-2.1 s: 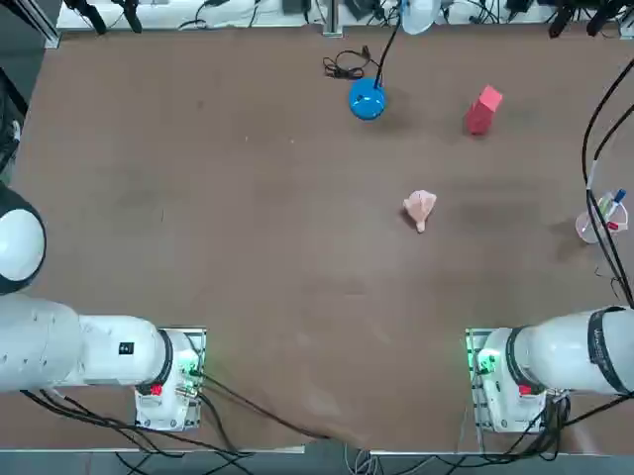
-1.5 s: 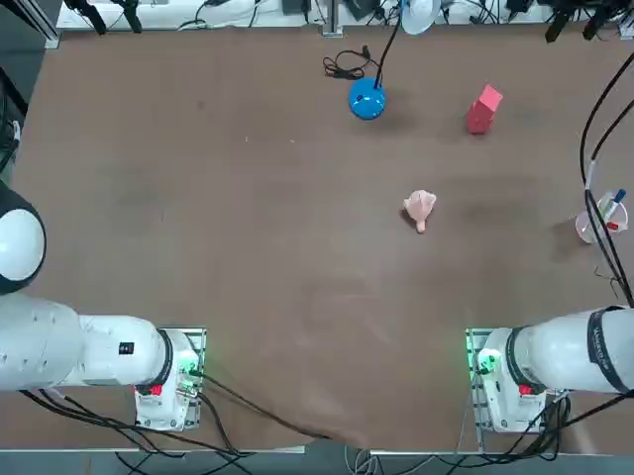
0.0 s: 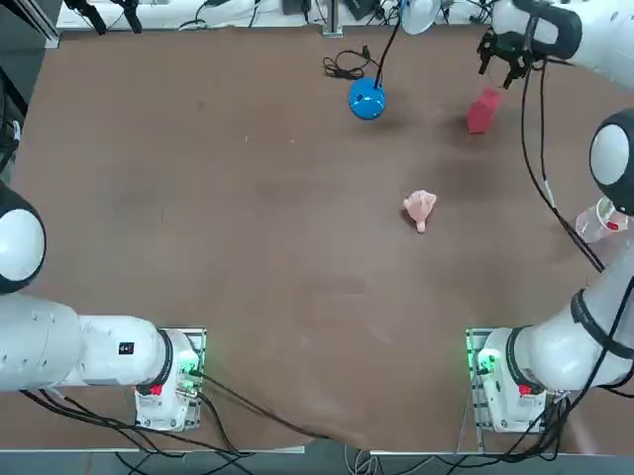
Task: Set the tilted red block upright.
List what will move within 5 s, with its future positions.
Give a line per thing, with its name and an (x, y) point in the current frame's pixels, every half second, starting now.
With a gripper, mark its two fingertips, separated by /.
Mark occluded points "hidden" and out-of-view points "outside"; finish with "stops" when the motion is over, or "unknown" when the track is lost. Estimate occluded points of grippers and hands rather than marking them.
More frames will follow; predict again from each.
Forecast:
right gripper: (480, 73)/(505, 88) (480, 81)/(504, 97) (483, 83)/(505, 101) (481, 86)/(503, 104) (480, 87)/(502, 105) (478, 89)/(501, 107) (477, 92)/(500, 109) (477, 96)/(498, 113) (478, 95)/(500, 106) (480, 92)/(503, 96) (478, 93)/(502, 91)

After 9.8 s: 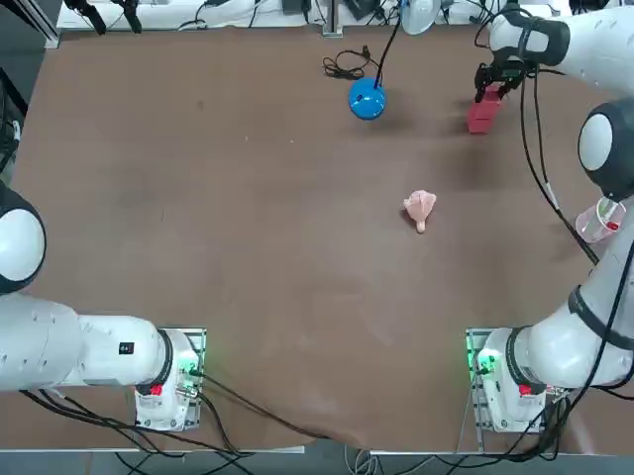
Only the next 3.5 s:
right gripper: (477, 102)/(500, 97) (478, 102)/(501, 98) (477, 101)/(501, 99) (477, 101)/(501, 101) (477, 100)/(502, 100) (479, 90)/(505, 92) (497, 62)/(526, 62) (515, 35)/(546, 32)

